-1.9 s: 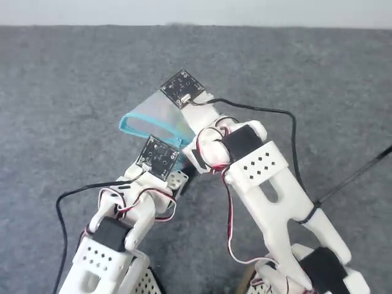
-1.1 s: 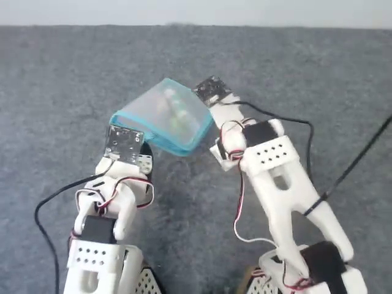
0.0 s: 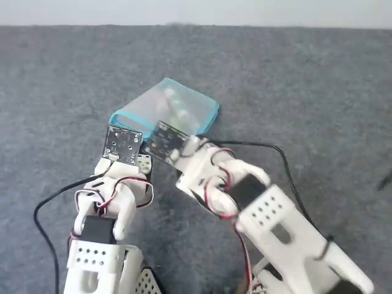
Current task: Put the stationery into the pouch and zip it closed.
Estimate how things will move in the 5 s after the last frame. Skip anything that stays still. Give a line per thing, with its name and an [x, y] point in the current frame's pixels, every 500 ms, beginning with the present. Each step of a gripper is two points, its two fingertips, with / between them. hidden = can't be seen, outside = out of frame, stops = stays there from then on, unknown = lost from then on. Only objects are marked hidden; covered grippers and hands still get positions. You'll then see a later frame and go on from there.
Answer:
blue-trimmed mesh zipper pouch: [167, 116] [165, 115] [170, 110] [172, 110] [168, 112] [176, 115] [181, 118] [175, 118] [173, 117] [172, 112] [183, 119]
left gripper: [137, 138]/[142, 139] [135, 137]/[140, 138] [142, 138]/[148, 139] [145, 140]/[151, 141] [145, 140]/[150, 142] [160, 147]/[165, 150] [170, 152]/[175, 155] [157, 145]/[163, 147] [155, 143]/[160, 145] [151, 140]/[156, 142] [143, 137]/[149, 138]
right gripper: [170, 150]/[202, 130] [162, 135]/[185, 118] [175, 128]/[180, 124] [220, 123]/[225, 120] [249, 124]/[259, 120] [212, 142]/[232, 132] [183, 156]/[212, 140] [186, 154]/[218, 132] [177, 147]/[206, 124] [179, 136]/[191, 126] [188, 141]/[193, 137]

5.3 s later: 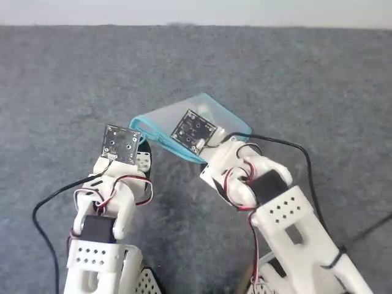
blue-trimmed mesh zipper pouch: [195, 128] [168, 131] [186, 131] [192, 130] [196, 129] [194, 128] [192, 126] [194, 120] [200, 136] [209, 143] [221, 130]
left gripper: [138, 135]/[143, 136] [112, 136]/[118, 136] [139, 138]/[145, 139] [150, 142]/[156, 144] [158, 146]/[163, 147] [153, 144]/[158, 146] [149, 141]/[154, 143] [148, 139]/[153, 141] [135, 137]/[141, 138] [130, 136]/[142, 138] [139, 137]/[168, 142]
right gripper: [195, 150]/[200, 146] [200, 154]/[206, 149] [192, 161]/[206, 150] [190, 165]/[212, 148] [186, 168]/[214, 146] [177, 169]/[204, 147] [173, 159]/[199, 136] [189, 142]/[198, 135] [195, 157]/[200, 153] [204, 165]/[209, 161] [223, 152]/[228, 148]

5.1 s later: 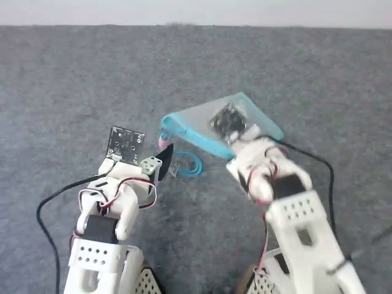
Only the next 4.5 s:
blue-trimmed mesh zipper pouch: [224, 127] [243, 127] [262, 126] [274, 126] stops
left gripper: [141, 137]/[173, 143] [138, 136]/[170, 142] [135, 136]/[167, 140] [134, 133]/[165, 137] [136, 130]/[167, 136] [142, 135]/[173, 141] [142, 161]/[173, 169] [141, 177]/[172, 184] [141, 184]/[171, 192] [141, 184]/[171, 192]
right gripper: [227, 149]/[232, 146] [231, 150]/[242, 144] [235, 152]/[252, 142] [240, 157]/[263, 145] [245, 166]/[270, 155] [255, 174]/[281, 164] [264, 181]/[284, 174] [265, 192]/[273, 189] stops

